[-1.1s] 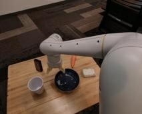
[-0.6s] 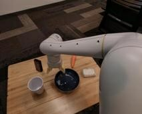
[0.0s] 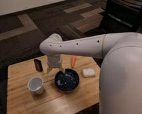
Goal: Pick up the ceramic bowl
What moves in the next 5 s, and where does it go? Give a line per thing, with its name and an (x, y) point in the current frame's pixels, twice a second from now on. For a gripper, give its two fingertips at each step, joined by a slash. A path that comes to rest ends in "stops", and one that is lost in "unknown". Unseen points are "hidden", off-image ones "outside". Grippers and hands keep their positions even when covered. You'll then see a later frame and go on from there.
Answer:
robot's right gripper: (50, 75)/(64, 73) (50, 75)/(64, 73) (50, 75)/(64, 73) (50, 75)/(64, 73) (50, 75)/(64, 73) (50, 75)/(64, 73) (51, 77)/(65, 74) (58, 85)/(68, 76) (61, 88)/(70, 76) (61, 92)/(67, 79) (61, 95)/(65, 81)

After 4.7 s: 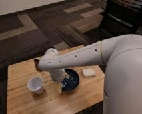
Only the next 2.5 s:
dark blue ceramic bowl: (67, 81) (67, 81) (67, 81) (68, 79) (72, 73) (75, 67)
robot's right gripper: (61, 93)/(66, 80) (62, 95)/(65, 81) (62, 97)/(64, 84) (63, 94)/(64, 86) (64, 84)/(65, 83) (68, 79)/(68, 78)

